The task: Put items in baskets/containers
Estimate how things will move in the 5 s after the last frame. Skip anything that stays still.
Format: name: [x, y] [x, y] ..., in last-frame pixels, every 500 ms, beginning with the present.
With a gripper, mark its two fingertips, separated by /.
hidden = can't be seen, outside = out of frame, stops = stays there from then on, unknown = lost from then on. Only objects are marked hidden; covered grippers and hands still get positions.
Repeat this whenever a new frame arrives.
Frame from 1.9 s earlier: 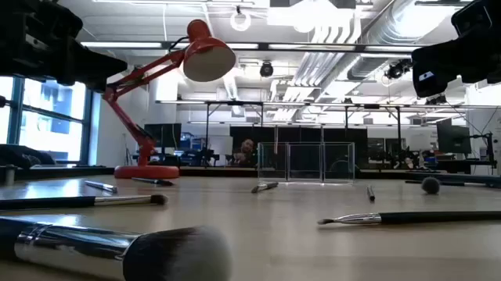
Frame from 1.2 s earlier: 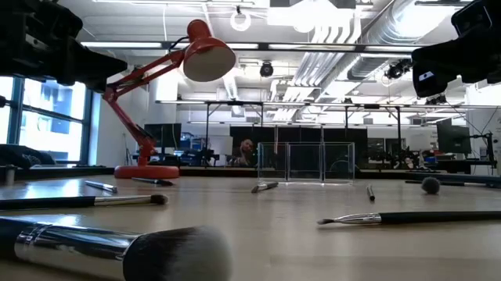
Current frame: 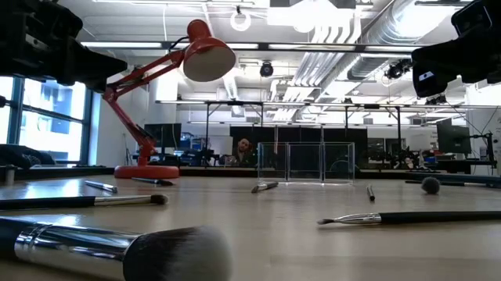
small black makeup brush: [265, 187] [265, 187] [265, 187] [265, 187] [265, 187] [265, 187] [265, 187] [265, 187] [265, 187] [265, 187] [248, 186]
robot's left gripper: [125, 71]/[125, 71] [125, 71]/[125, 71] [125, 71]/[125, 71] [125, 71]/[125, 71] [128, 47]/[128, 47] [152, 54]/[152, 54] [221, 55]/[221, 55] [268, 89]/[268, 89] [286, 109]/[287, 109] [260, 163]/[274, 160] [256, 191]/[271, 189]

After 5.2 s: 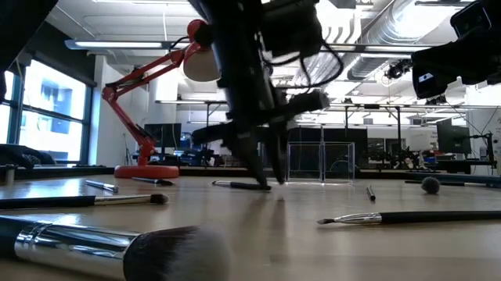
small black makeup brush: [242, 186] [240, 185] [240, 185] [240, 185] [240, 185] [240, 185] [240, 185] [240, 185] [241, 185] [244, 186] [253, 184]
robot's left gripper: [266, 183]/[281, 181] [263, 118]/[270, 119] [205, 162]/[204, 165] [193, 181]/[189, 184] [193, 135]/[190, 135] [217, 148]/[213, 149] [212, 179]/[207, 182] [203, 188]/[199, 192] [198, 193]/[197, 193] [194, 196]/[194, 196] [216, 185]/[216, 185]
robot's right gripper: [416, 56]/[416, 56] [416, 55]/[416, 55] [416, 56]/[416, 56] [416, 56]/[416, 56] [416, 57]/[415, 57] [415, 58]/[415, 58] [415, 58]/[415, 58] [415, 58]/[415, 58] [415, 58]/[415, 58] [415, 56]/[415, 56] [405, 49]/[405, 49]

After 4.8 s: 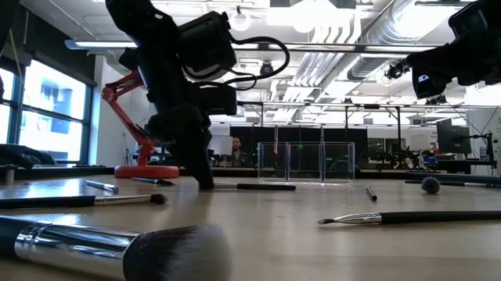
small black makeup brush: [248, 187] [260, 180] [263, 177] [266, 174] [273, 166] [282, 153] [286, 151] [295, 131] [292, 138] [298, 143] [304, 147]
robot's left gripper: [207, 191]/[207, 192] [222, 181]/[222, 181] [225, 179]/[225, 179] [226, 178]/[226, 178] [235, 170]/[235, 170] [259, 148]/[259, 148] [260, 146]/[260, 146] [275, 126]/[275, 126] [268, 134]/[268, 134] [269, 133]/[269, 132] [267, 140]/[274, 130]
robot's right gripper: [409, 58]/[409, 58] [384, 46]/[384, 46] [341, 104]/[341, 104] [307, 152]/[304, 149] [295, 161]/[290, 152] [289, 157]/[282, 147] [288, 156]/[283, 148] [290, 156]/[286, 149] [289, 154]/[286, 148] [293, 158]/[292, 155] [298, 160]/[296, 159]

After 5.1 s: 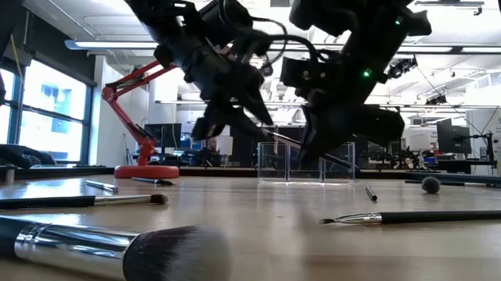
small black makeup brush: [305, 148] [343, 145] [356, 94] [341, 88] [327, 100] [337, 117] [331, 144] [328, 155] stops
robot's left gripper: [264, 134]/[271, 123] [208, 123]/[212, 117] [187, 136]/[186, 132] [190, 136]/[191, 132] [198, 133]/[202, 128] [210, 128]/[214, 123] [216, 125]/[220, 119] [217, 124]/[220, 119] [217, 124]/[220, 119] [219, 123]/[221, 118] [223, 114]/[229, 106]
robot's right gripper: [304, 163]/[303, 162] [344, 155]/[344, 155] [341, 93]/[342, 94] [326, 87]/[327, 88] [316, 103]/[317, 104] [326, 118]/[327, 119] [320, 128]/[322, 130] [320, 98]/[322, 101] [326, 72]/[326, 72] [318, 91]/[318, 91] [365, 133]/[365, 133]

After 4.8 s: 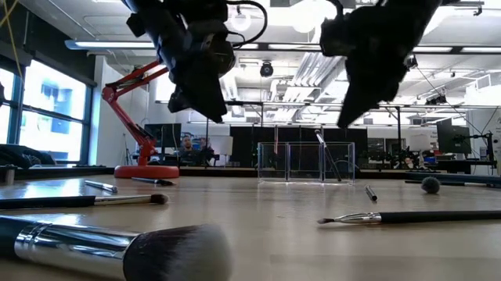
long black makeup brush: [81, 201] [81, 201] [81, 201] [81, 201] [84, 201] [90, 201] [112, 198] [135, 196] stops
robot's left gripper: [220, 120]/[224, 113] [215, 107]/[222, 97] [124, 113]/[124, 103] [86, 170]/[77, 169] [80, 214]/[73, 219] [75, 225]/[73, 226] [124, 195]/[124, 195] [183, 160]/[183, 160] [204, 158]/[204, 158] [246, 141]/[246, 141] [208, 134]/[208, 134]
robot's right gripper: [343, 126]/[343, 126] [385, 134]/[385, 135] [359, 123]/[359, 123] [347, 119]/[347, 119] [348, 119]/[348, 119] [347, 119]/[347, 119] [345, 119]/[345, 119] [338, 110]/[338, 110] [354, 147]/[354, 148] [333, 136]/[333, 136] [335, 138]/[335, 142]

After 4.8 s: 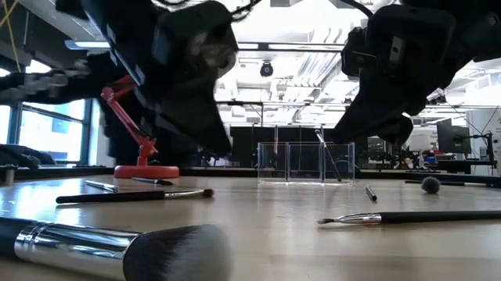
long black makeup brush: [135, 196] [135, 196] [135, 196] [135, 196] [148, 197] [170, 198] [186, 194] [200, 172] [221, 147] [242, 123] [262, 106]
robot's left gripper: [228, 152]/[228, 152] [195, 122]/[195, 122] [177, 147]/[182, 143] [139, 188]/[142, 189] [134, 222]/[135, 222] [173, 220]/[174, 220] [190, 202]/[191, 202] [194, 165]/[194, 165] [174, 162]/[174, 162] [246, 123]/[246, 123] [269, 105]/[269, 104]
robot's right gripper: [334, 137]/[334, 139] [336, 139]/[336, 144] [336, 140]/[337, 144] [337, 140]/[337, 145] [338, 140]/[338, 145] [341, 141]/[341, 146] [341, 141]/[341, 146] [341, 140]/[341, 146] [341, 140]/[342, 146] [320, 123]/[322, 129] [293, 88]/[296, 97]

